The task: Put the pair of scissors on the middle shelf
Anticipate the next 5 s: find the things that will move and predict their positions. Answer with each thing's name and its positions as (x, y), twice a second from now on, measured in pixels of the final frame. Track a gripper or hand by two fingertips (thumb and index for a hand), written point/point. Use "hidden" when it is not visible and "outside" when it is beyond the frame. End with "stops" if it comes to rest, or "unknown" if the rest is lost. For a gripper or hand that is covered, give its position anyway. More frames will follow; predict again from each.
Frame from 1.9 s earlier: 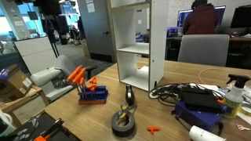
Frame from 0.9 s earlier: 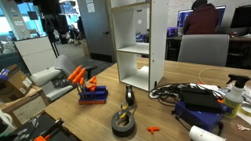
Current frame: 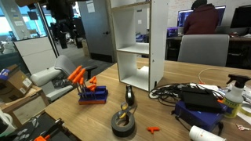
grey and yellow scissors: (126, 110) (126, 110) (126, 110) (126, 110) (126, 110) (126, 110) (126, 110) (126, 110) (126, 110) (126, 110) (125, 101)
human hand: outside outside outside (7, 65)/(13, 64) (8, 71)/(14, 70) (9, 77)/(15, 77) (11, 81)/(18, 80) (14, 85)/(21, 84) (13, 82)/(20, 81) (11, 77)/(19, 76) (3, 64)/(8, 64)
gripper: (81, 48)/(66, 49) (98, 60)/(81, 59) (115, 73)/(98, 70) (124, 81)/(108, 76) (127, 91)/(113, 84) (126, 99)/(114, 91) (123, 109)/(111, 99) (126, 114)/(115, 104) (127, 115)/(120, 109) (125, 113)/(123, 111) (125, 107)/(123, 105)

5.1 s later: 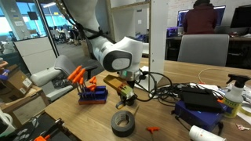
grey and yellow scissors: (124, 100) (123, 81) (121, 61) (120, 45) (123, 43) (127, 47) (130, 46) (133, 45) (138, 44) (140, 43) (141, 49)
human hand: (2, 63)/(7, 63) (1, 56)/(6, 55) (1, 49)/(4, 48) (1, 43)/(4, 42) (4, 42)/(8, 40) (8, 41)/(12, 39) (12, 41)/(17, 38) (21, 41)/(26, 38) (22, 40)/(27, 37) stops
gripper: (125, 106)/(123, 104) (123, 91)/(121, 89) (123, 59)/(120, 59) (121, 46)/(118, 46) (124, 45)/(122, 45) (129, 50)/(126, 50) (131, 48)/(129, 48) (134, 48)/(132, 48) (140, 46)/(138, 46) (142, 45)/(140, 45) (144, 44)/(137, 45)

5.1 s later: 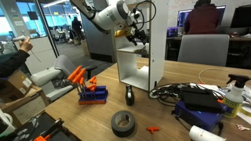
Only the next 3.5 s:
human hand: (24, 40)/(29, 38) (20, 40)/(26, 37) (15, 37)/(22, 34) (7, 37)/(13, 34) outside outside outside outside
gripper: (145, 44)/(137, 45) (146, 45)/(136, 46) (146, 45)/(136, 47) (144, 42)/(134, 44) (138, 40)/(128, 43) (110, 42)/(101, 44) (77, 39)/(71, 39) (63, 38)/(59, 38)

